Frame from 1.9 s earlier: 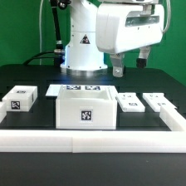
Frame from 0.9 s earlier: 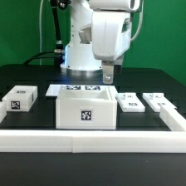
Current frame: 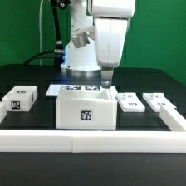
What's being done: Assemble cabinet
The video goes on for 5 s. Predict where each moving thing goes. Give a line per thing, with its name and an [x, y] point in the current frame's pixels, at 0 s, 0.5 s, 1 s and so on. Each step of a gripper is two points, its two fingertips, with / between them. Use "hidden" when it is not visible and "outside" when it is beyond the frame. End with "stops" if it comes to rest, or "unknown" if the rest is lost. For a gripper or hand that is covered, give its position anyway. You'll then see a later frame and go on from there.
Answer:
white cabinet body: [87, 108] [87, 108] [87, 108] [87, 108] [87, 108] [88, 107] [89, 105] [82, 104] [80, 106] [98, 112] [101, 114]
gripper: [106, 86]/[105, 76] [104, 86]/[103, 76] [100, 88]/[100, 77] [97, 91]/[97, 80] [98, 98]/[98, 86] [97, 100]/[98, 87] [97, 96]/[97, 91] [97, 94]/[97, 93] [97, 93]/[97, 93] [112, 100]/[112, 99] [113, 100]/[113, 99]

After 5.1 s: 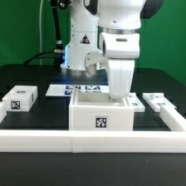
white cabinet body: [101, 114] [126, 117] [145, 119] stops
gripper: [114, 100]/[114, 100] [135, 103]/[134, 103] [153, 108]/[152, 107] [153, 108]/[152, 107] [155, 114]/[149, 102] [155, 114]/[147, 100] [154, 93]/[148, 82] [155, 91]/[149, 81] [159, 92]/[154, 82] [163, 103]/[157, 91] [161, 103]/[156, 92]

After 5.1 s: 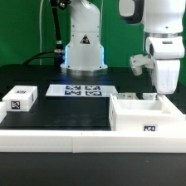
white cabinet door: [159, 102] [161, 103] [156, 98] [152, 92] [149, 89] [148, 89] [148, 91] [148, 92] [148, 93] [149, 95] [151, 98]
gripper: [160, 102]/[156, 93] [158, 99]/[157, 97] [157, 99]/[157, 98] [153, 84]/[153, 83] [147, 83]/[146, 82] [143, 83]/[142, 82] [143, 83]/[142, 82] [144, 87]/[143, 86] [144, 86]/[144, 86] [146, 90]/[145, 89] [146, 91]/[145, 90]

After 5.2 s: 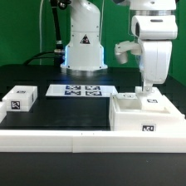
white cabinet door: [151, 99] [155, 105] [156, 107] stops
gripper: [147, 91]/[146, 90] [150, 98]/[150, 97] [152, 100]/[151, 99] [152, 103]/[149, 97] [154, 107]/[148, 94] [150, 95]/[144, 84] [139, 86]/[138, 76] [138, 87]/[137, 77] [136, 89]/[133, 80] [129, 96]/[127, 85] [134, 99]/[130, 89]

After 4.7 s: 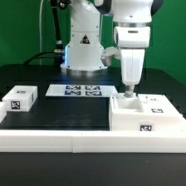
white cabinet door: [131, 102] [131, 102] [131, 102] [130, 103] [130, 103] [128, 98] [124, 89] [122, 88] [122, 88] [121, 89] [121, 90]
gripper: [129, 96]/[127, 85] [133, 100]/[130, 90] [132, 101]/[129, 92] [130, 99]/[129, 96] [130, 98]/[129, 97] [128, 90]/[128, 89] [124, 83]/[124, 82] [124, 82]/[124, 81] [122, 82]/[122, 81] [122, 83]/[122, 82] [121, 83]/[121, 82]

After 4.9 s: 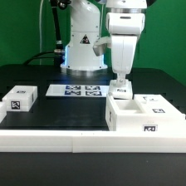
white cabinet body: [144, 119] [144, 119] [144, 119] [145, 119] [146, 119] [147, 119] stops
white cabinet door: [121, 89] [122, 91] [123, 91] [123, 92] [124, 93] [125, 94] [130, 102] [133, 105] [133, 106] stops
gripper: [121, 83]/[121, 82] [122, 84]/[122, 83] [122, 85]/[122, 84] [122, 85]/[122, 84] [124, 87]/[123, 87] [123, 88]/[123, 87] [129, 95]/[128, 94] [130, 98]/[130, 97] [131, 99]/[131, 98] [132, 101]/[131, 99] [134, 105]/[129, 96]

